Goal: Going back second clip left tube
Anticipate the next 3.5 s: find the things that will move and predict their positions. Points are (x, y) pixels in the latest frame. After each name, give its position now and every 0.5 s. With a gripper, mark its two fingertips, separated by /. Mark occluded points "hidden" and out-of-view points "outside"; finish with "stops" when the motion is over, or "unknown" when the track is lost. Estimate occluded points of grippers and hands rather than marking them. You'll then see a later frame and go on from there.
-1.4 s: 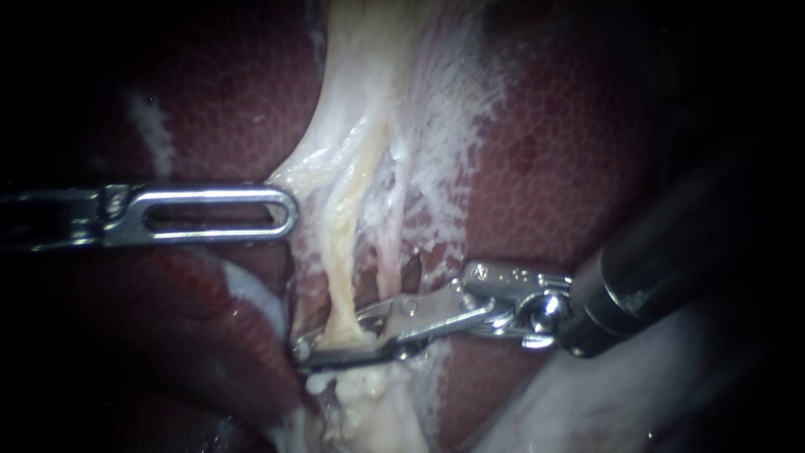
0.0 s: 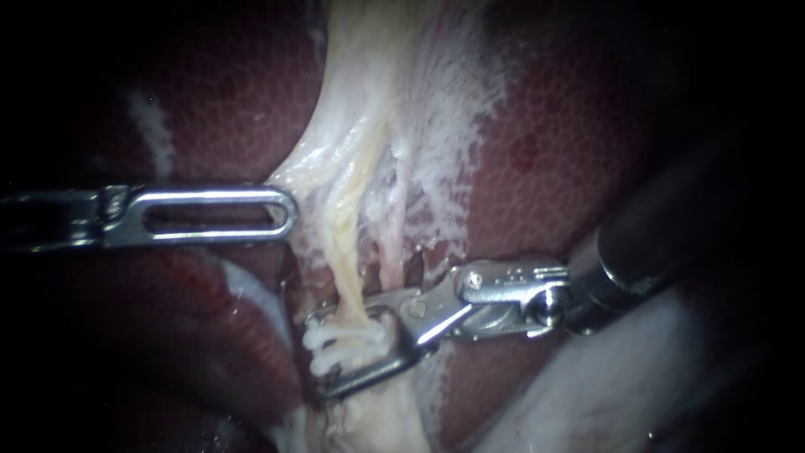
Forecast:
white surgical clip: (345, 335) (343, 335) (345, 336) (346, 336) (347, 336) (359, 335) (366, 335) (367, 335)
pale gallbladder with tubes: (361, 152) (361, 152) (361, 152) (361, 152) (361, 152) (370, 154) (378, 156) (380, 156)
left gripper: (294, 211)/(292, 219) (294, 211)/(292, 219) (294, 213)/(292, 220) (293, 213)/(291, 220) (294, 213)/(292, 220) (317, 222)/(315, 230) (344, 230)/(342, 238) (350, 232)/(347, 239)
right gripper: (308, 316)/(323, 393) (309, 312)/(331, 385) (381, 274)/(395, 355) (459, 216)/(475, 306) (481, 206)/(494, 294) (484, 208)/(498, 297) (489, 204)/(503, 293) (492, 201)/(505, 291)

